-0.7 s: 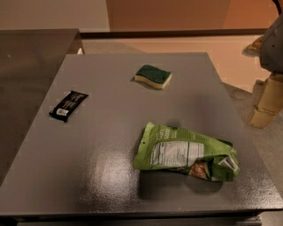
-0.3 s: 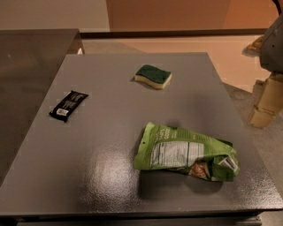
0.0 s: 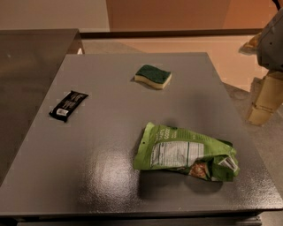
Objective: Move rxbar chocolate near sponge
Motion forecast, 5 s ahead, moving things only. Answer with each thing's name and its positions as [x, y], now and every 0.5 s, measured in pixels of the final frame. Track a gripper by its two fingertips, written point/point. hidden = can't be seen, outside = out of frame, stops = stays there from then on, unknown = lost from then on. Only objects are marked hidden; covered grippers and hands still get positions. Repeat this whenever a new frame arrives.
robot gripper with beige fingers: [249, 126]/[241, 50] [215, 112]/[206, 43] [181, 102]/[173, 40] [149, 99]/[143, 42] [126, 108]/[122, 52] [105, 120]/[104, 66] [88, 127]/[89, 75] [75, 129]/[77, 80] [67, 127]/[71, 81] [66, 126]/[70, 82] [67, 125]/[71, 84]

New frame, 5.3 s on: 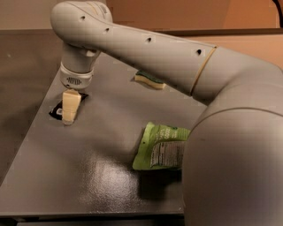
black rxbar chocolate bar: [69, 105] [67, 106] [66, 106] [68, 102] [73, 91] [83, 75] [99, 63] [116, 58] [129, 61] [136, 68] [134, 71]
robot gripper with beige fingers: [67, 123]/[71, 86] [67, 118]/[69, 96] [67, 114]/[69, 100] [71, 106]/[72, 95] [80, 83]/[80, 78] [90, 67]/[91, 62] [106, 55]/[106, 51] [122, 50]/[122, 46] [135, 53]/[134, 49] [141, 59]/[141, 55] [140, 66]/[140, 53]

